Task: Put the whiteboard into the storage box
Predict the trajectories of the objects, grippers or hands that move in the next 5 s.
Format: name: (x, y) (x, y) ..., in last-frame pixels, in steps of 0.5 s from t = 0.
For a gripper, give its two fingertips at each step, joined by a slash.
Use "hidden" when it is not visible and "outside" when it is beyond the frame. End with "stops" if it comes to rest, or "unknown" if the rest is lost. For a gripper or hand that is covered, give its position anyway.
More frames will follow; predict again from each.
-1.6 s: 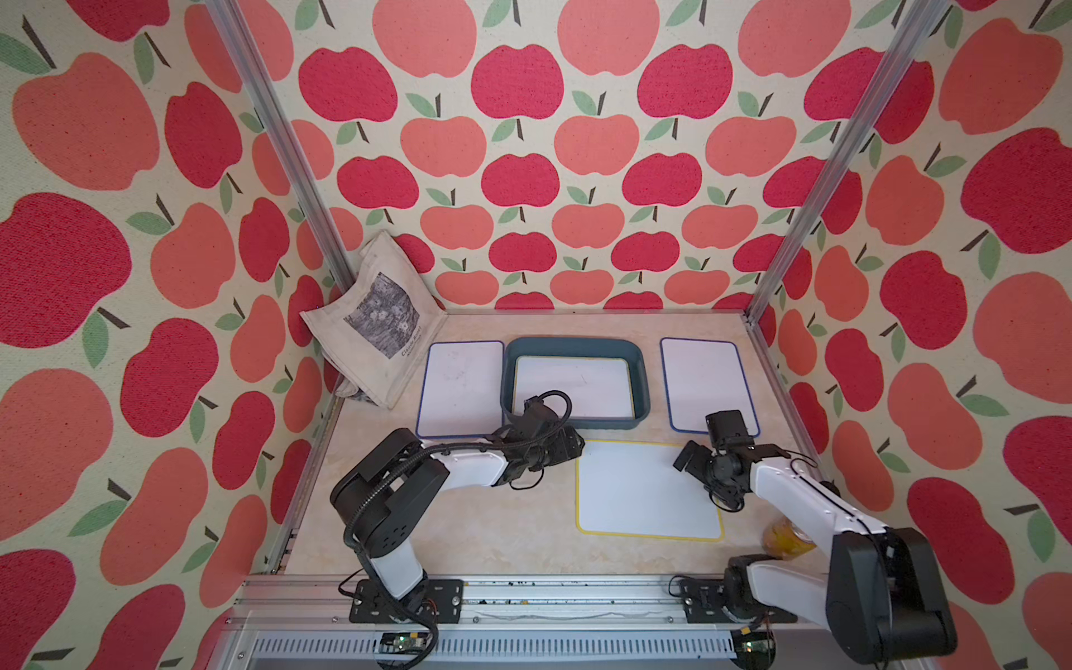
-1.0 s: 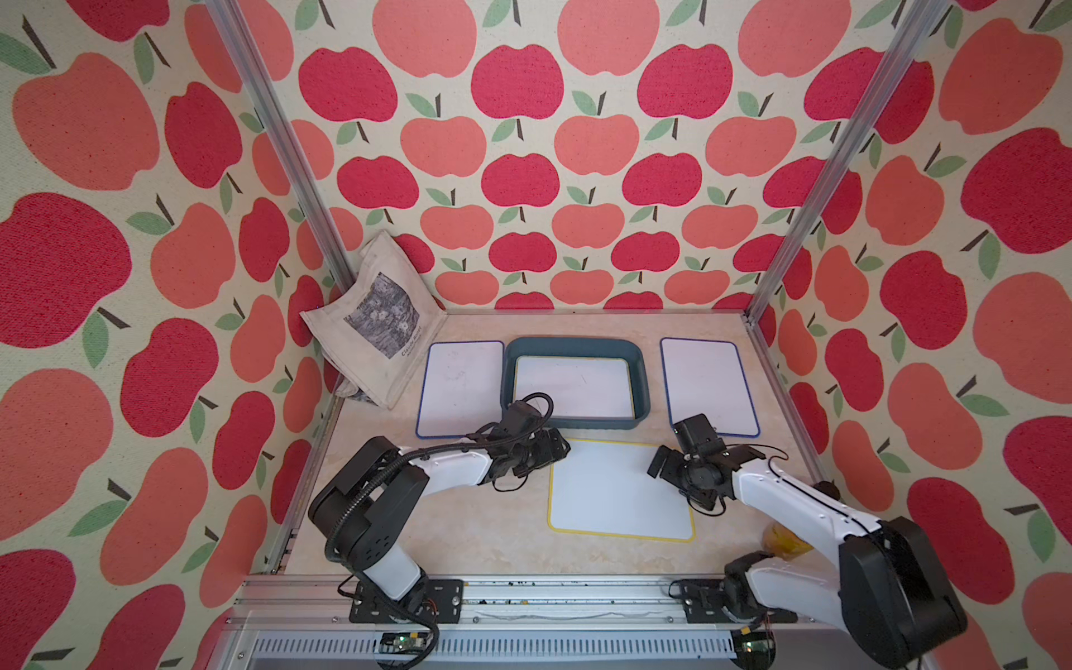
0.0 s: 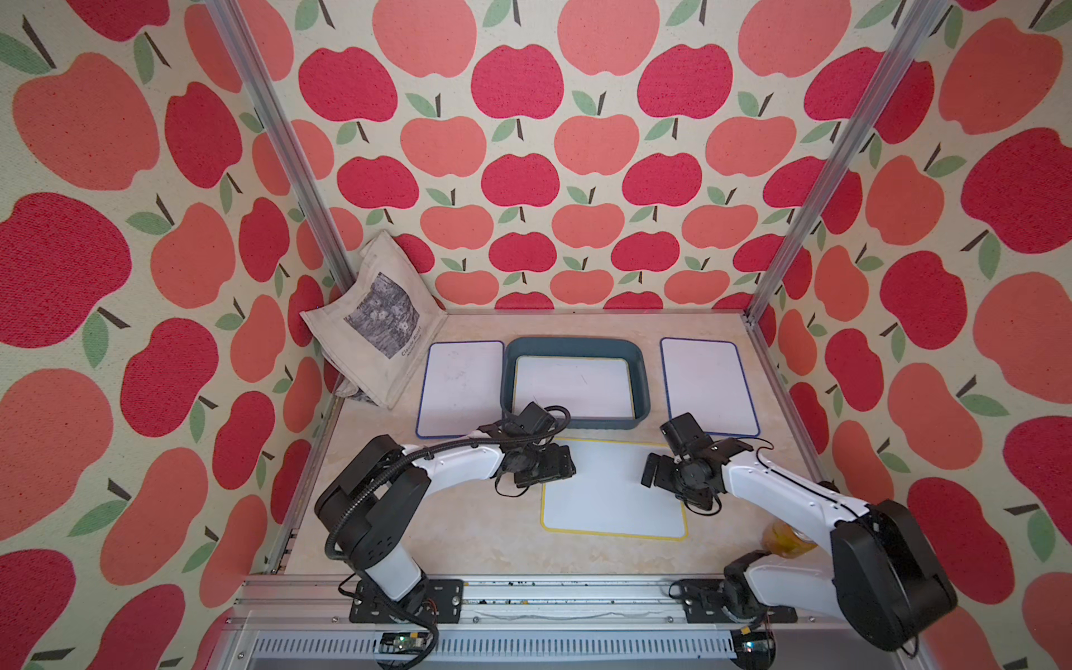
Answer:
yellow-framed whiteboard: (611, 486) (613, 486) (615, 486) (592, 484) (580, 484) (574, 484) (572, 483) stops
robot's left gripper: (542, 479)/(573, 472) (546, 480)/(574, 470) (547, 480)/(571, 467) (526, 481)/(556, 471) (495, 492)/(529, 484) (506, 495)/(540, 486) (507, 497)/(536, 481) (505, 500)/(530, 482) (507, 492)/(527, 476) stops
robot's right gripper: (644, 477)/(683, 494) (643, 478)/(681, 494) (642, 478)/(680, 494) (627, 469)/(661, 485) (616, 473)/(649, 486) (607, 478)/(640, 488) (603, 466)/(636, 476) (602, 465)/(634, 475) (599, 472)/(631, 482) (597, 481)/(628, 491) (596, 481)/(628, 492)

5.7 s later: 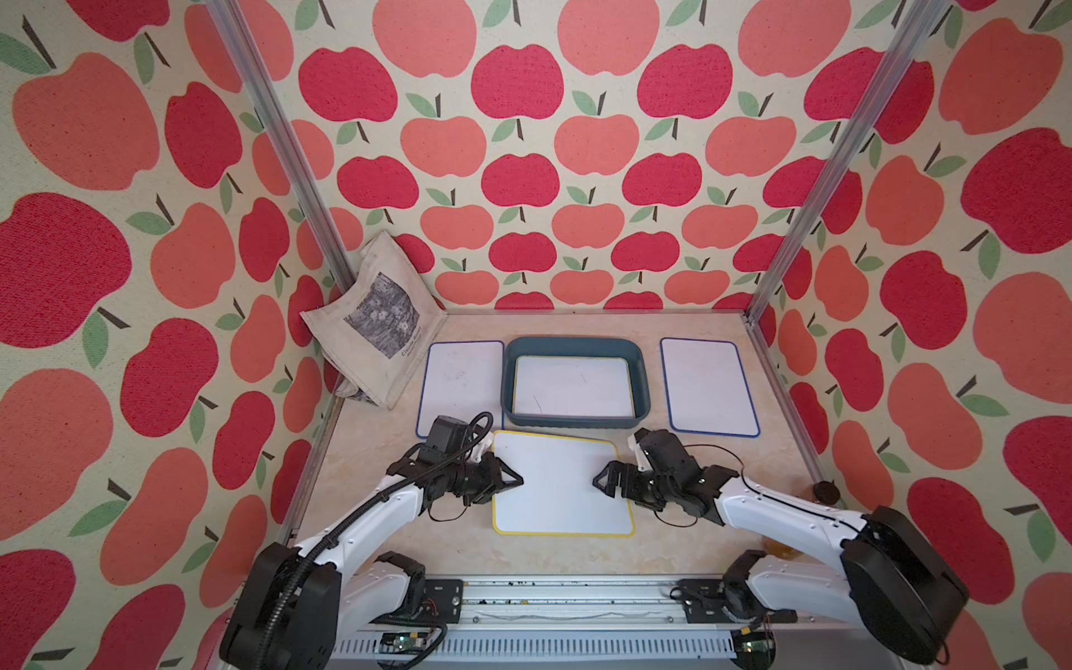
yellow-framed whiteboard: (563, 482) (565, 477) (553, 479) (538, 470) (530, 431) (539, 369) (557, 347) (572, 358) (584, 366) stops
robot's left gripper: (515, 487)/(522, 481) (521, 478)/(524, 475) (517, 471)/(518, 470) (504, 462)/(506, 462) (499, 427)/(501, 426) (507, 363)/(508, 363) (528, 339)/(529, 339) (547, 346)/(548, 345) (555, 357)/(556, 357) (557, 359)/(558, 359) (554, 367)/(557, 365)
robot's right gripper: (594, 481)/(624, 491) (594, 480)/(624, 490) (608, 475)/(641, 485) (617, 460)/(654, 466) (628, 453)/(667, 456) (629, 452)/(670, 453) (631, 455)/(671, 451) (631, 459)/(670, 453) (623, 465)/(661, 457) (610, 471)/(645, 460) (603, 472)/(637, 460)

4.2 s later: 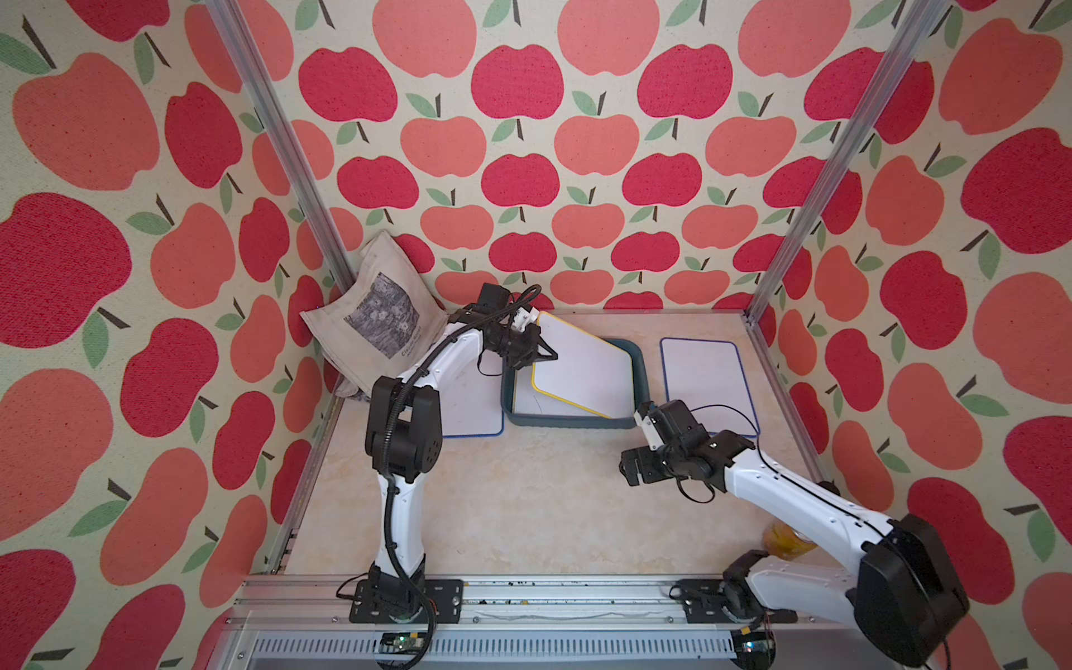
yellow-framed whiteboard: (586, 367) (585, 370) (585, 374) (583, 377) (582, 381) (580, 385) (580, 387) stops
robot's left gripper: (556, 357)/(557, 357) (557, 362)/(559, 362) (552, 370)/(555, 367) (547, 376)/(552, 373) (541, 386)/(548, 382) (539, 390)/(547, 385) (537, 392)/(546, 386) (531, 395)/(541, 390) (525, 400)/(535, 395) (521, 404)/(533, 402) (518, 407)/(531, 406)
robot's right gripper: (621, 466)/(657, 458) (606, 475)/(640, 463) (602, 472)/(636, 460) (600, 473)/(634, 462) (598, 471)/(632, 461) (597, 473)/(631, 464) stops

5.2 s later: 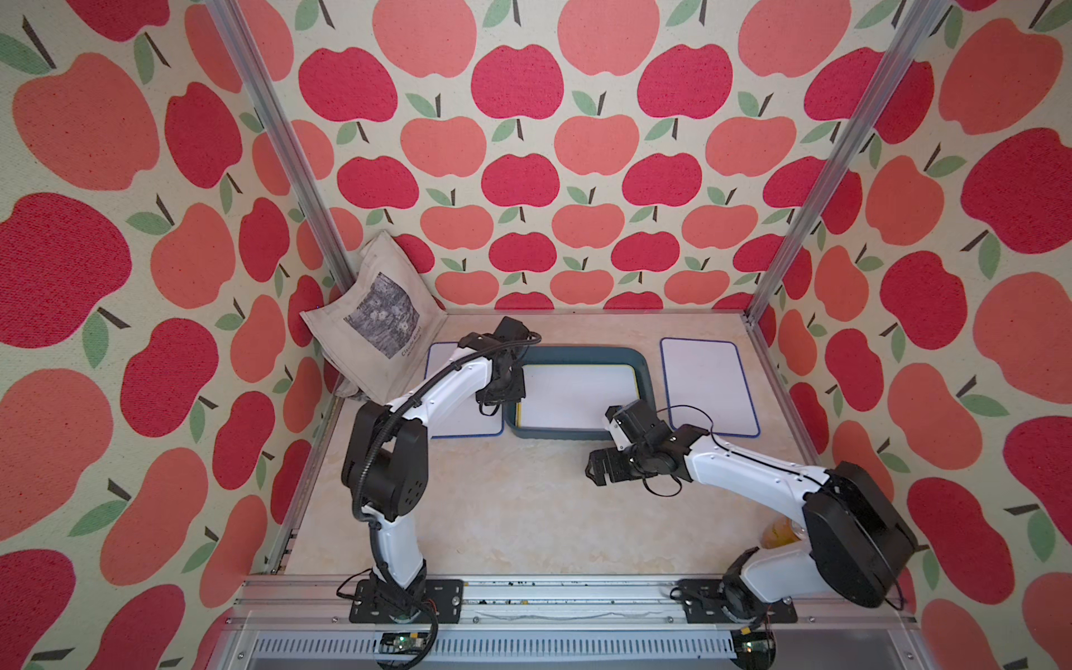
blue-framed whiteboard: (461, 387) (461, 387) (461, 387) (461, 388) (465, 394) (467, 410) (467, 436) stops
robot's left gripper: (499, 400)/(512, 398) (452, 434)/(465, 430) (451, 426)/(463, 422) (454, 432)/(466, 429) (468, 446)/(480, 442) (485, 460)/(497, 455) (485, 492)/(497, 486) (431, 422)/(443, 415) (434, 396)/(444, 390) (436, 391)/(446, 386) (435, 386)/(445, 381)
robot's right gripper: (587, 470)/(621, 465) (563, 463)/(597, 456) (532, 471)/(567, 463) (510, 464)/(545, 460) (505, 463)/(539, 461) (508, 468)/(542, 466) (517, 476)/(550, 473) (511, 499)/(544, 489) (493, 508)/(524, 495) (481, 508)/(510, 495) (482, 507)/(511, 495)

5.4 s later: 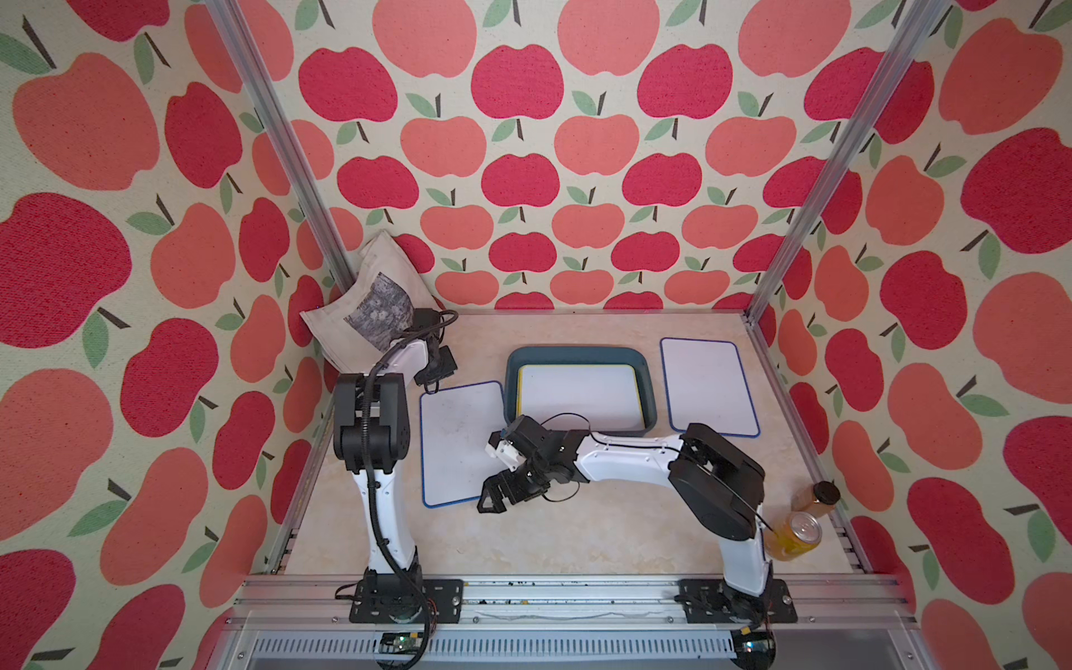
blue-framed whiteboard: (467, 442) (467, 442) (464, 446) (462, 461) (469, 467) (476, 466) (476, 466) (476, 466) (476, 466) (484, 469) (499, 475)
robot's left gripper: (435, 376)/(445, 372) (436, 385)/(446, 381) (431, 393)/(442, 388) (425, 413)/(436, 406) (430, 421)/(440, 414) (458, 430)/(468, 423) (452, 444)/(462, 436) (425, 432)/(436, 423) (413, 439)/(423, 430) (415, 439)/(425, 431) (434, 457)/(445, 447)
robot's right gripper: (482, 507)/(511, 495) (484, 507)/(512, 495) (489, 505)/(519, 495) (500, 500)/(529, 493) (512, 487)/(543, 484) (521, 474)/(554, 470) (531, 467)/(564, 463) (516, 499)/(548, 490) (506, 503)/(537, 494) (508, 500)/(539, 493) (534, 482)/(567, 480)

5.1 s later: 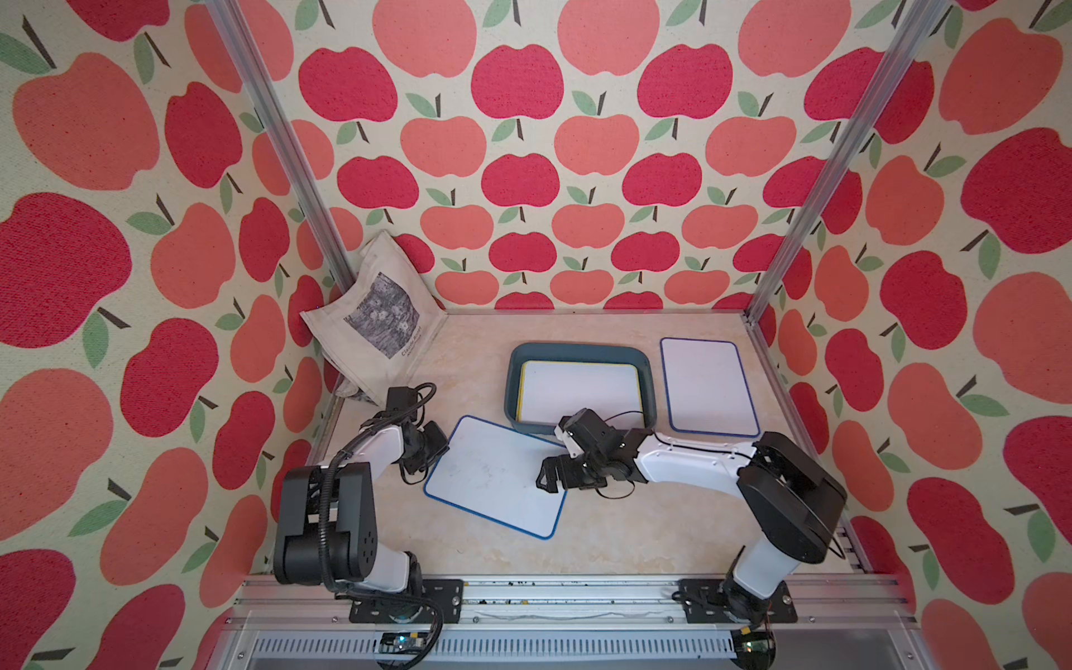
blue-framed whiteboard: (501, 476) (523, 480) (536, 485) (536, 486) (541, 486) (546, 486) (550, 485) stops
robot's left gripper: (438, 459)/(448, 449) (463, 478)/(475, 468) (464, 497)/(477, 488) (460, 502)/(475, 493) (475, 502)/(491, 496) (481, 502)/(496, 497) (484, 507)/(497, 500) (485, 498)/(493, 493) (489, 497)/(494, 493) (488, 499)/(498, 493) (478, 496)/(495, 490)
robot's right gripper: (538, 482)/(570, 479) (562, 473)/(598, 470) (567, 473)/(602, 470) (579, 487)/(616, 484) (575, 493)/(610, 491) (578, 490)/(613, 491) (581, 489)/(617, 490) stops

